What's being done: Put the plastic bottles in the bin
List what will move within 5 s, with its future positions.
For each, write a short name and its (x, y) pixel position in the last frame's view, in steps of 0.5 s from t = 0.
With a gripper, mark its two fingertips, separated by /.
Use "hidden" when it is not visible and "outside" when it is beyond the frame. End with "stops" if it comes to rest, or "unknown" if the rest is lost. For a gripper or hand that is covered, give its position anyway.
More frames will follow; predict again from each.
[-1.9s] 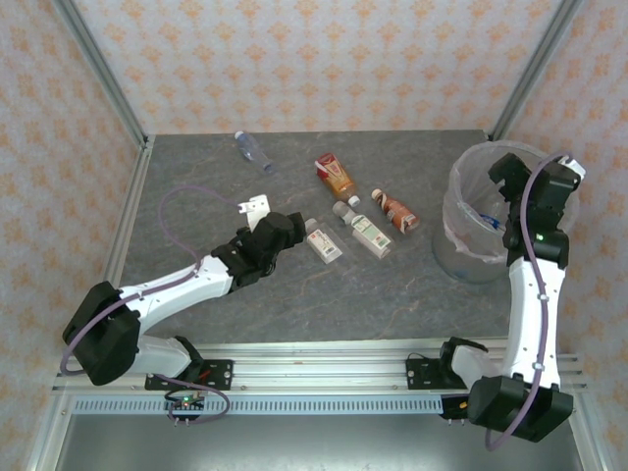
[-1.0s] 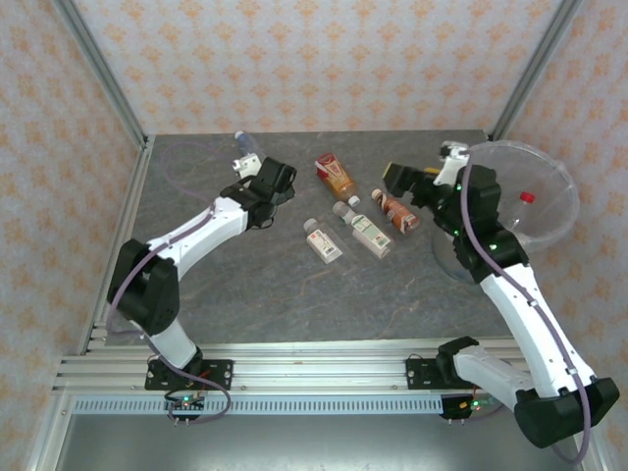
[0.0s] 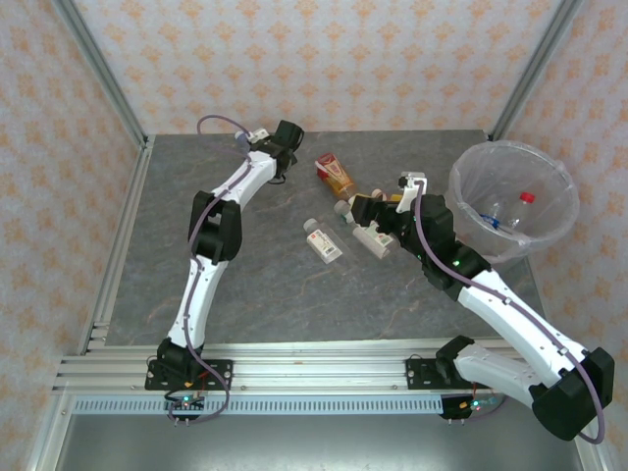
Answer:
clear bluish water bottle: (253, 152) (256, 153) (259, 151) (275, 152) (291, 153) (316, 170) (333, 183) (333, 179) (340, 178) (345, 183) (346, 184)
robot's left gripper: (252, 172)/(277, 157) (253, 173)/(273, 159) (257, 170)/(270, 164) (261, 179)/(276, 175) (281, 181)/(297, 178) (303, 202)/(317, 202) (324, 215)/(334, 219) (323, 213)/(332, 217) (332, 213)/(341, 216) (337, 214)/(345, 218) (335, 216)/(343, 221)
robot's right gripper: (359, 196)/(392, 197) (355, 194)/(388, 195) (355, 195)/(388, 195) (356, 193)/(389, 195) (356, 193)/(388, 200) (354, 187)/(384, 199) (360, 171)/(384, 190) (347, 162)/(365, 181) (343, 159)/(357, 175) (344, 163)/(357, 177) (347, 167)/(353, 173)

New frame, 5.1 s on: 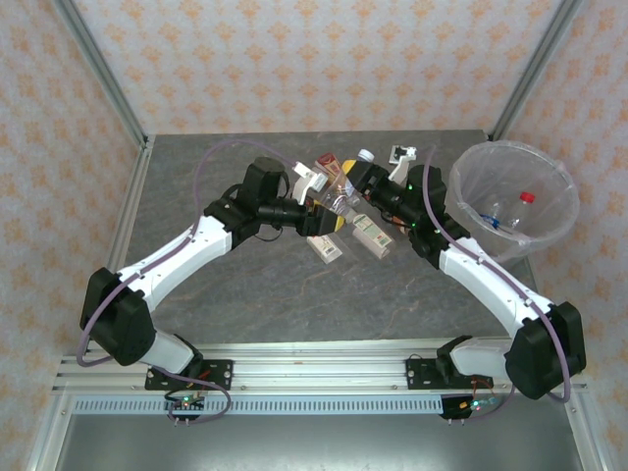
clear bluish water bottle: (346, 184) (353, 188) (369, 186) (387, 184) (439, 175) (491, 166) hidden hidden hidden hidden hidden
robot's left gripper: (335, 215)/(343, 221) (331, 213)/(349, 227) (306, 197)/(330, 210) (261, 192)/(295, 191) (245, 196)/(280, 187) (246, 205)/(281, 196) (250, 206)/(284, 196) (256, 207)/(290, 198) (257, 209)/(291, 200) (258, 209)/(291, 200) (259, 214)/(292, 203)
robot's right gripper: (347, 167)/(353, 173) (354, 170)/(361, 175) (368, 168)/(378, 172) (385, 162)/(397, 165) (430, 145)/(446, 149) (484, 137)/(501, 144) (540, 145)/(555, 157) (546, 176)/(561, 186) (527, 189)/(558, 207) (516, 181)/(552, 203) (460, 148)/(502, 162)

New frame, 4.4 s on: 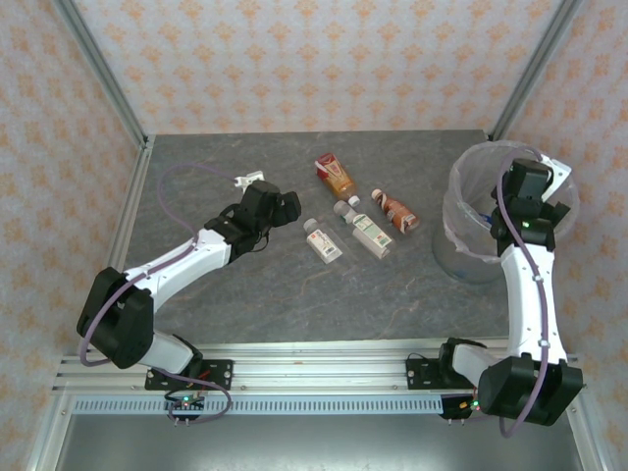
brown coffee bottle: (396, 211) (396, 211) (396, 211) (396, 211) (396, 211) (396, 211) (394, 211) (390, 210) (392, 199) (390, 184) (402, 161)
robot's left gripper: (257, 209)/(290, 200) (258, 214)/(290, 204) (260, 215)/(292, 205) (245, 221)/(276, 205) (242, 228)/(273, 212) (242, 229)/(273, 213) (246, 227)/(277, 212) (256, 219)/(286, 205) (259, 219)/(289, 206) stops
robot's right gripper: (519, 185)/(554, 206) (482, 155)/(522, 174) (389, 161)/(429, 159) (348, 214)/(382, 205) (374, 209)/(405, 204) (384, 205)/(409, 197) (380, 220)/(404, 212) (381, 219)/(397, 214) (383, 203)/(400, 200) (379, 187)/(396, 185) (385, 158)/(404, 158)

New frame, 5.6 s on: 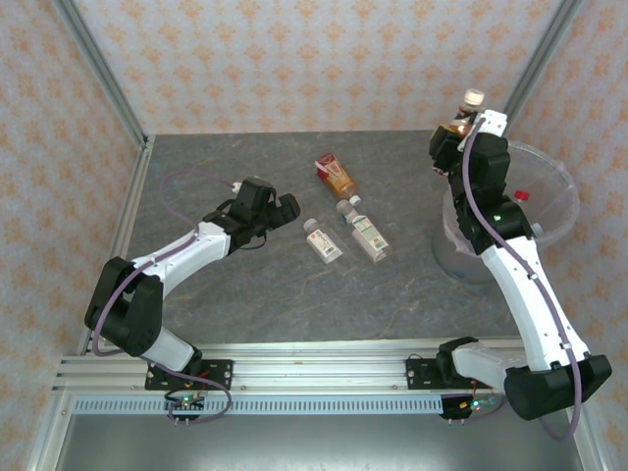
brown coffee bottle: (455, 134) (525, 148) (520, 167) (502, 181) (488, 192) (488, 192) (488, 192) hidden hidden hidden hidden
robot's left gripper: (262, 220)/(292, 206) (264, 220)/(293, 206) (287, 224)/(317, 214) (296, 234)/(325, 222) (295, 235)/(324, 223) (295, 237)/(324, 225) (305, 244)/(337, 234) (304, 253)/(336, 241) (303, 241)/(332, 225) (305, 245)/(326, 233) (311, 238)/(330, 232)
robot's right gripper: (445, 129)/(466, 135) (521, 137)/(537, 152) (517, 158)/(528, 174) (507, 156)/(519, 181) (507, 159)/(521, 187) (509, 151)/(527, 186) (477, 143)/(501, 170) (445, 140)/(474, 159) (440, 146)/(470, 164) (437, 148)/(468, 165) (433, 152)/(463, 168)

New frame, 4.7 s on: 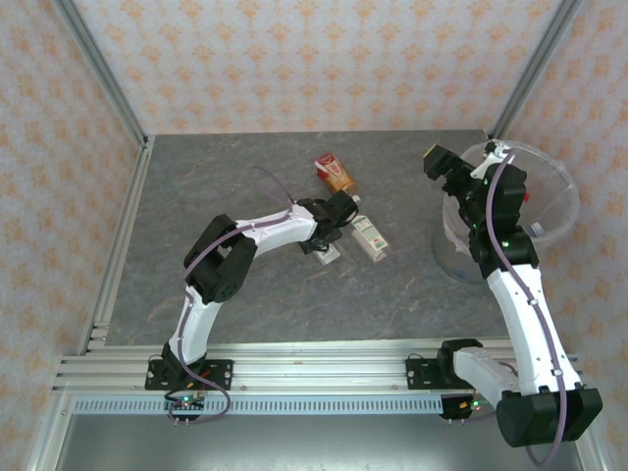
clear square bottle with white label: (328, 249) (328, 243) (328, 230) (331, 209) (335, 198) (338, 193) (342, 188) (356, 180) (376, 170) (409, 156) (487, 130)
robot's left gripper: (309, 243)/(326, 233) (310, 235)/(330, 229) (309, 208)/(330, 202) (317, 189)/(339, 186) (321, 178)/(342, 175) (323, 176)/(344, 173) (324, 173)/(352, 169) (325, 167)/(354, 161) (256, 180)/(285, 162) (246, 193)/(276, 175) (249, 198)/(279, 180)
robot's right gripper: (436, 149)/(466, 166) (429, 155)/(459, 170) (400, 180)/(428, 189) (356, 202)/(383, 199) (333, 213)/(355, 210) (324, 214)/(338, 213) (329, 211)/(339, 210) (342, 202)/(355, 202) (354, 197)/(368, 195) (392, 171)/(408, 173) (465, 147)/(482, 154)

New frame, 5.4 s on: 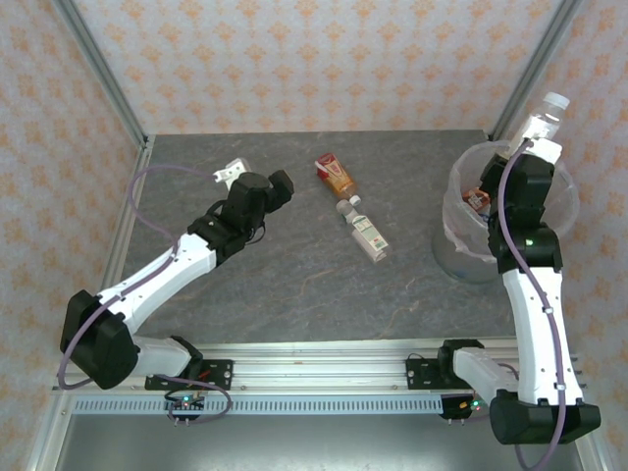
brown coffee bottle: (488, 192) (488, 192) (486, 192) (481, 190) (474, 189) stops
clear square bottle with white label: (530, 140) (537, 164) hidden hidden hidden (494, 214) stops
robot's left gripper: (250, 196)/(280, 178) (255, 192)/(287, 175) (255, 193)/(287, 176) (257, 194)/(289, 178) (259, 196)/(290, 180) (264, 197)/(295, 182) stops
robot's right gripper: (504, 160)/(523, 168) (516, 186)/(536, 194) (515, 198)/(543, 206) (506, 194)/(553, 207) (467, 180)/(512, 190) (397, 183)/(436, 181) (361, 206)/(396, 200) (358, 220)/(391, 212) (347, 230)/(378, 221) (354, 238)/(374, 230) (354, 237)/(371, 231)

